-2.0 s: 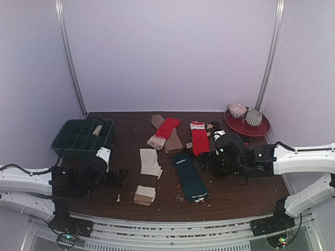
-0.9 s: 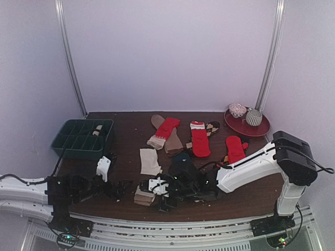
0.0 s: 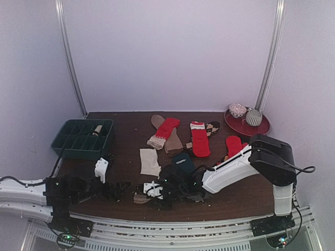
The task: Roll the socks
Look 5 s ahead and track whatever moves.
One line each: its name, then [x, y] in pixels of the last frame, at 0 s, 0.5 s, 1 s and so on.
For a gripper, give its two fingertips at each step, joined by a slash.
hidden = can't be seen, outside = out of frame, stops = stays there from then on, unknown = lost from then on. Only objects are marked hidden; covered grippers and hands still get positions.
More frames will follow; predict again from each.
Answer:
cream and brown sock pair: [149, 176] [152, 175] [154, 177] [154, 177] [154, 178] [152, 180] [152, 180] [152, 180] [152, 180] [150, 179] [150, 183]
left gripper: [125, 192]/[131, 183] [135, 202]/[141, 192] [146, 206]/[150, 201] [153, 206]/[156, 202] [152, 204]/[155, 201] [150, 205]/[151, 202] [150, 205]/[151, 202] [150, 205]/[151, 202] [147, 205]/[149, 202] [142, 206]/[146, 199] [141, 206]/[145, 200]
right gripper: [149, 205]/[149, 199] [156, 198]/[155, 195] [159, 201]/[159, 198] [159, 201]/[159, 198] [160, 201]/[159, 198] [163, 207]/[159, 203] [158, 210]/[158, 200] [154, 209]/[155, 200] [153, 207]/[153, 201] [155, 205]/[154, 201] [160, 207]/[157, 205]

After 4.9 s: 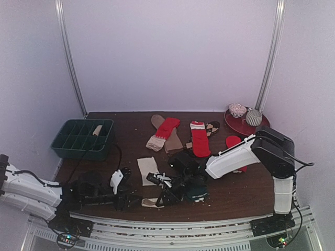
cream and brown sock pair: [150, 183] [152, 186] [153, 186] [153, 186] [153, 187] [153, 188] [153, 189] [151, 189] [147, 190] stops
left gripper: [138, 203]/[143, 197] [150, 212]/[152, 209] [155, 214]/[157, 210] [158, 215]/[160, 210] [156, 210]/[158, 208] [157, 209]/[159, 207] [156, 211]/[158, 208] [154, 212]/[155, 209] [142, 213]/[144, 209] [141, 211]/[143, 207] [145, 215]/[147, 211]
right gripper: [159, 207]/[156, 204] [164, 209]/[161, 207] [165, 209]/[162, 207] [166, 210]/[163, 208] [168, 209]/[165, 207] [173, 207]/[169, 202] [162, 212]/[163, 204] [158, 212]/[159, 206] [153, 213]/[153, 209] [155, 212]/[151, 210] [156, 211]/[152, 210]

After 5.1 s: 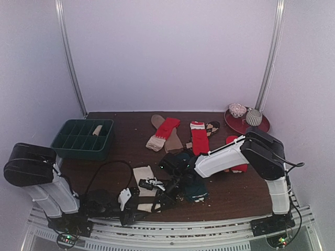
left gripper: [146, 216]/[148, 212] [147, 212]/[149, 209] [151, 211]/[152, 208] [150, 213]/[151, 209] [146, 213]/[147, 210] [135, 210]/[138, 205] [138, 207]/[142, 201] [141, 210]/[144, 205] [144, 214]/[146, 209] [144, 214]/[147, 210] [145, 211]/[148, 208]
right gripper: [156, 211]/[152, 210] [159, 213]/[155, 209] [169, 217]/[166, 205] [158, 213]/[157, 202] [152, 213]/[152, 206] [151, 210]/[150, 207] [154, 207]/[150, 206] [156, 207]/[152, 206] stops

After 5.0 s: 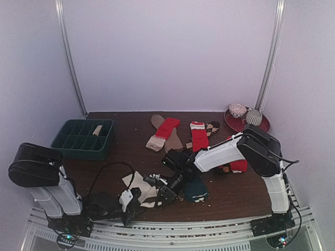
cream and brown sock pair: [143, 190] [143, 189] [143, 191] [142, 192] [140, 192] [144, 187] [152, 179] [160, 170] [156, 175] stops
left gripper: [146, 211]/[148, 208] [147, 209]/[149, 206] [149, 208]/[150, 205] [149, 209]/[151, 206] [149, 211]/[151, 207] [147, 212]/[150, 205] [130, 201]/[136, 192] [137, 191]/[143, 181] [151, 193]/[156, 186] [158, 198]/[160, 193] [157, 195]/[159, 192]
right gripper: [159, 208]/[154, 207] [160, 207]/[155, 207] [162, 207]/[158, 200] [155, 209]/[151, 199] [155, 207]/[153, 199] [157, 202]/[156, 197] [163, 196]/[161, 192] [168, 184]/[165, 180] [165, 192]/[162, 190] [166, 195]/[163, 192] [166, 195]/[163, 193]

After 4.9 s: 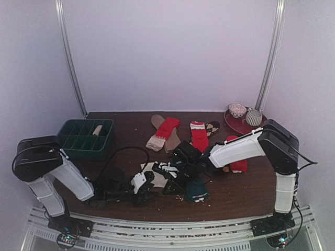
cream and brown sock pair: [155, 178] [156, 178] [154, 180] [152, 181] [150, 181] [147, 181] [149, 181] [151, 183] stops
left gripper: [158, 195]/[159, 192] [157, 193]/[158, 190] [154, 193]/[156, 191] [153, 194]/[155, 191] [152, 194]/[153, 192] [147, 197]/[149, 194] [143, 204]/[146, 199] [149, 206]/[152, 199] [155, 202]/[157, 197] [155, 200]/[158, 197] [156, 198]/[158, 196]
right gripper: [166, 195]/[163, 192] [168, 197]/[165, 195] [178, 201]/[174, 196] [168, 203]/[165, 194] [160, 202]/[159, 192] [157, 196]/[156, 190] [158, 193]/[156, 191] [161, 194]/[157, 193] [162, 196]/[158, 195] stops

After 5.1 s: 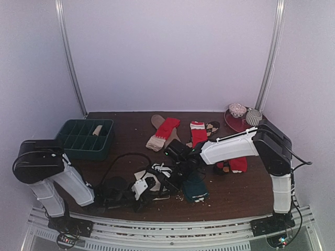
cream and brown sock pair: [152, 184] [150, 186] [149, 187] [149, 187] [149, 187] [154, 189] [161, 192] stops
left gripper: [156, 198]/[158, 196] [154, 197]/[156, 195] [153, 197]/[155, 195] [153, 197]/[155, 195] [152, 198]/[154, 196] [146, 201]/[150, 197] [142, 206]/[147, 201] [147, 211]/[152, 205] [154, 210]/[158, 205] [161, 209]/[163, 205] [162, 203]/[165, 199]
right gripper: [163, 196]/[159, 195] [175, 199]/[171, 195] [165, 198]/[162, 194] [160, 201]/[160, 195] [158, 199]/[158, 195] [164, 201]/[162, 199] [170, 205]/[167, 203] stops

